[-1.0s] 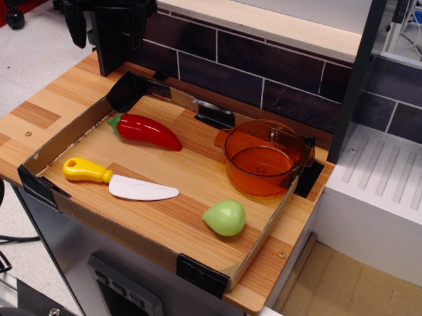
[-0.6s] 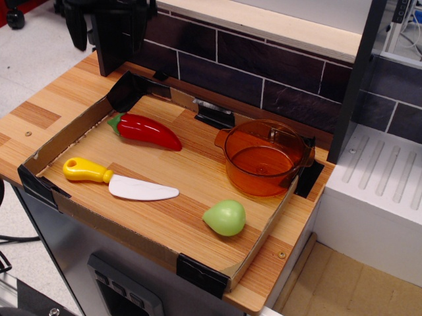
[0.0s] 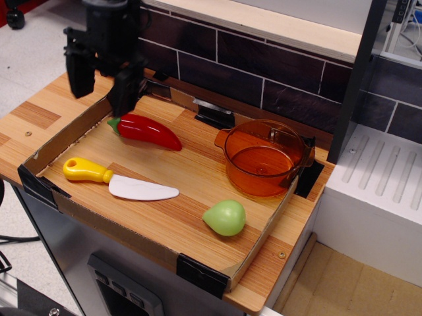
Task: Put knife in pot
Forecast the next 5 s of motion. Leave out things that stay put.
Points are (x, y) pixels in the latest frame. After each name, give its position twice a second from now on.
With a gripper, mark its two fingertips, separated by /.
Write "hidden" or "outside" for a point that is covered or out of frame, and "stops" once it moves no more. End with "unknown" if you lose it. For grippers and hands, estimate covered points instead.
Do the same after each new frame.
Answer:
toy knife with yellow handle: (121, 181) (121, 181) (121, 181) (121, 179) (125, 170) (129, 161) (152, 109) (236, 117) (282, 148) (286, 153) (288, 156)
black robot gripper: (81, 96)/(120, 115) (82, 111)/(100, 137) (83, 127)/(81, 159) (84, 140)/(67, 176) (86, 146)/(75, 171) (89, 151)/(83, 167) (104, 113)/(110, 126) (183, 121)/(198, 136) (231, 147)/(249, 164) (234, 143)/(258, 166) (236, 140)/(264, 167)

